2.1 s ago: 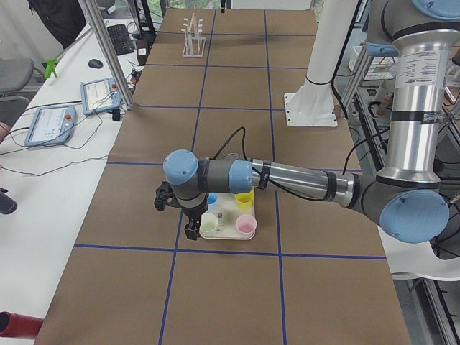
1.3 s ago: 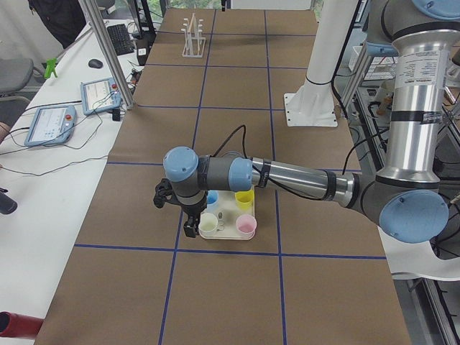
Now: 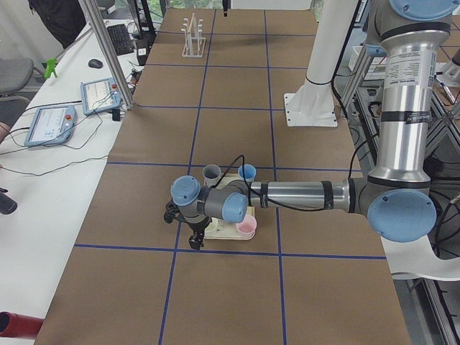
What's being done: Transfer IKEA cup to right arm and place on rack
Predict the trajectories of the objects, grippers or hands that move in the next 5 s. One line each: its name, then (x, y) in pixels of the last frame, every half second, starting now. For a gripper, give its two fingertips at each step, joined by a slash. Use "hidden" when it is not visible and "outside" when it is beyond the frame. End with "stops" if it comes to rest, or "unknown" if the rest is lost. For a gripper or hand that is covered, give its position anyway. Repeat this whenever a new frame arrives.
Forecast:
pale cream cup: (208, 224) (208, 224) (208, 224) (208, 224) (208, 221) (198, 185) (194, 152) (196, 123) (198, 93) hidden hidden
robot's left gripper: (201, 245)/(210, 223) (202, 247)/(210, 226) (202, 245)/(209, 227) (205, 237)/(206, 233) (201, 230)/(201, 229) (191, 202)/(191, 201) (195, 149)/(195, 148) (207, 113)/(207, 113) (206, 91)/(206, 90) (205, 78)/(205, 78) (205, 71)/(204, 71)
robot's right gripper: (226, 17)/(226, 12) (227, 19)/(226, 14) (227, 20)/(226, 15) (227, 21)/(226, 16) (227, 22)/(226, 17) (226, 24)/(224, 19) (219, 31)/(220, 27) (215, 42)/(217, 40) (211, 55)/(219, 54) (203, 57)/(216, 60) (197, 55)/(212, 62)

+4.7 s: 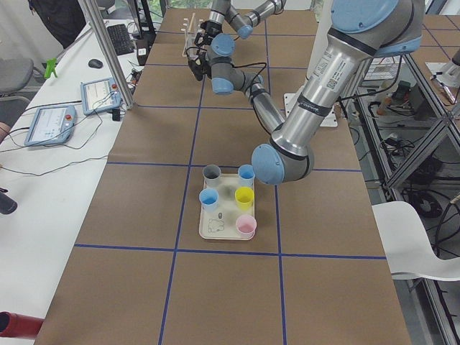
pale cream cup: hidden hidden hidden hidden hidden hidden (211, 50) (210, 49) (207, 45) (206, 36) (204, 27)
robot's left gripper: (205, 74)/(205, 73) (205, 70)/(204, 69) (207, 68)/(206, 68) (212, 66)/(211, 66) (213, 64)/(213, 64) (215, 64)/(215, 63) (216, 63)/(215, 62) (219, 67)/(213, 57) (220, 70)/(210, 53) (217, 70)/(208, 53) (214, 72)/(205, 55)
robot's right gripper: (198, 56)/(213, 61) (197, 56)/(212, 63) (197, 57)/(213, 65) (197, 58)/(213, 66) (199, 59)/(214, 67) (201, 61)/(215, 68) (203, 63)/(214, 68) (203, 62)/(214, 67) (198, 53)/(208, 59) (196, 37)/(204, 42) (194, 23)/(198, 23)

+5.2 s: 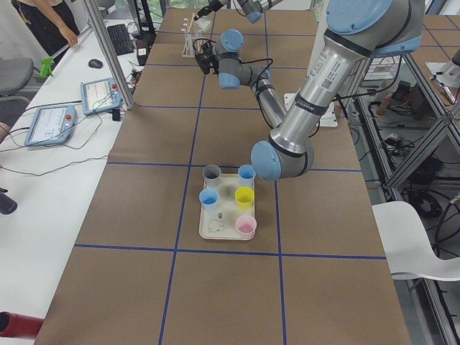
pale cream cup: (203, 24) (206, 23) (207, 23) (205, 23) (202, 24) (200, 25) (200, 28) (199, 30) (198, 33) stops
robot's left gripper: (214, 73)/(204, 56) (214, 75)/(204, 58) (214, 76)/(204, 59) (214, 76)/(204, 60) (214, 76)/(204, 59) (214, 75)/(204, 58) (214, 75)/(205, 58) (214, 75)/(205, 59) (214, 75)/(205, 59) (211, 78)/(202, 60) (198, 105)/(194, 86)
robot's right gripper: (195, 21)/(198, 20) (198, 22)/(201, 18) (198, 17)/(201, 11) (195, 16)/(199, 11) (193, 19)/(197, 13) (192, 19)/(196, 13) (191, 19)/(194, 14) (189, 20)/(193, 15) (189, 21)/(194, 15) (189, 21)/(195, 14) (194, 28)/(198, 22)

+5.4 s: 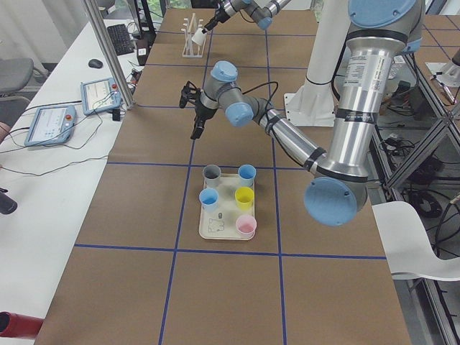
pink cup: (246, 226) (246, 226) (246, 226) (246, 226) (247, 224) (247, 222) (242, 211) (230, 186) (214, 131) (201, 79) (214, 57)
robot's left gripper: (193, 139)/(196, 122) (221, 188)/(228, 169) (245, 225)/(249, 204) (243, 241)/(247, 220) (243, 242)/(245, 225) (247, 231)/(248, 231) (242, 226)/(242, 225) (232, 197)/(232, 196) (208, 142)/(208, 142) (204, 88)/(203, 87) (220, 64)/(220, 64)
robot's right gripper: (203, 33)/(205, 29) (211, 41)/(212, 37) (212, 42)/(214, 40) (212, 44)/(215, 42) (213, 45)/(215, 44) (214, 47)/(216, 46) (213, 48)/(216, 47) (211, 47)/(215, 49) (214, 48)/(220, 53) (224, 43)/(229, 52) (230, 32)/(237, 45)

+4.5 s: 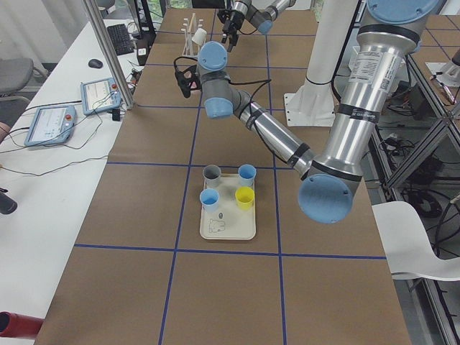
pink cup: (201, 81) (213, 58) (223, 40) (229, 30) (234, 29) (238, 28) (239, 28) (240, 28) (240, 27) (237, 25) (226, 31)
robot's left gripper: (202, 91)/(202, 90) (219, 66)/(219, 65) (229, 47)/(229, 46) (235, 37)/(234, 37) (239, 36)/(239, 35) (244, 36)/(243, 36) (246, 34)/(246, 33) (246, 34)/(246, 33) (251, 40)/(241, 27) (248, 44)/(236, 27) (236, 54)/(226, 37)
robot's right gripper: (223, 44)/(228, 52) (230, 33)/(236, 45) (230, 21)/(239, 37) (232, 18)/(242, 35) (234, 19)/(244, 36) (234, 19)/(244, 36) (233, 19)/(244, 36) (234, 22)/(242, 35) (234, 22)/(241, 34) (231, 20)/(238, 33) (220, 30)/(224, 42)

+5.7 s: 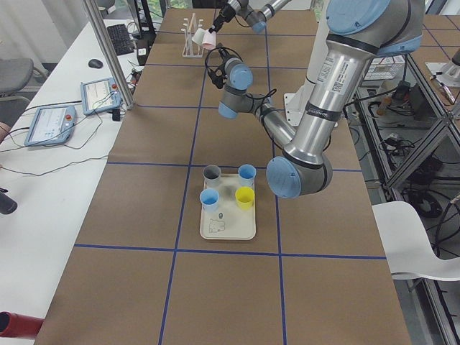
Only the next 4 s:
pink cup: (209, 40) (207, 30) (205, 21) (202, 14) (201, 16) (199, 19) (199, 22) (200, 26) (201, 28)
robot's left gripper: (231, 66)/(221, 49) (229, 70)/(218, 54) (227, 72)/(217, 56) (227, 73)/(216, 57) stops
robot's right gripper: (210, 33)/(209, 37) (201, 25)/(202, 24) (201, 13)/(202, 12) (202, 12)/(203, 8) (200, 13)/(201, 9) (198, 17)/(199, 13) (198, 20)/(200, 16) stops

